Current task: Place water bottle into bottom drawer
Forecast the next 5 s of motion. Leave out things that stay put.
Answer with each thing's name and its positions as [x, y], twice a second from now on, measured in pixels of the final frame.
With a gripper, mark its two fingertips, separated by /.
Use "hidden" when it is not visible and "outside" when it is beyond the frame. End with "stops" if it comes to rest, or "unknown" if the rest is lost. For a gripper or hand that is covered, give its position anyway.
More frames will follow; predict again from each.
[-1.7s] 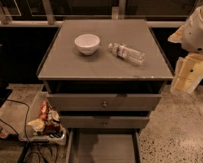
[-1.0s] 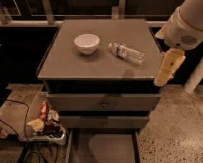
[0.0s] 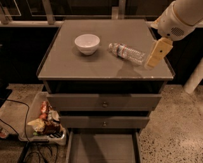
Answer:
clear plastic water bottle: [128, 53] [128, 53] [128, 53] [128, 53] [128, 53] [128, 53] [128, 53] [127, 54] [126, 54] [129, 53] [133, 54]
robot gripper with yellow fingers: [148, 67]/[151, 25] [142, 68]/[145, 26] [136, 66]/[141, 27] [131, 64]/[138, 29] [126, 61]/[135, 31] [123, 63]/[133, 38] [122, 64]/[132, 43] [123, 63]/[130, 47] [124, 60]/[128, 50] [127, 59]/[131, 49] [132, 60]/[136, 50]

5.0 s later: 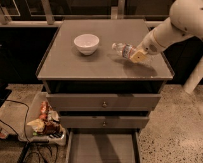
clear plastic water bottle: [133, 54] [145, 62] [150, 73] [150, 85] [146, 97] [139, 111] [133, 131] [125, 135] [123, 137] [120, 140] [118, 146]
robot gripper with yellow fingers: [132, 60]/[136, 50] [141, 68]/[147, 56] [145, 79]/[152, 67] [146, 92]/[154, 79] [142, 104]/[150, 91] [137, 118]/[144, 106] [130, 139]/[137, 127] [123, 142]/[130, 131] [121, 144]/[128, 133] [118, 147]/[124, 137] [115, 152]/[122, 142]

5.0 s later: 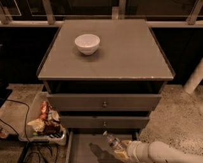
clear plastic water bottle: [118, 146] [116, 148] [113, 149] [111, 151] [108, 149] [110, 145] [111, 142] [111, 142] [109, 144] stops
robot gripper with yellow fingers: [115, 152]/[122, 142] [113, 154]/[119, 144] [110, 155]/[117, 146] [108, 157]/[114, 147] [105, 154]/[112, 145] [107, 150]/[113, 141] [109, 147]/[114, 139] [109, 147]/[114, 139] [108, 149]/[113, 142] stops

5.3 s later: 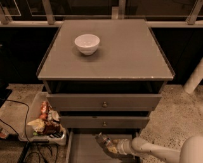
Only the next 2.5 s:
robot gripper with yellow fingers: [108, 148]/[113, 141] [107, 149]/[113, 141] [107, 150]/[112, 142] [107, 150]/[112, 143] [106, 152]/[112, 142] [105, 153]/[112, 142]

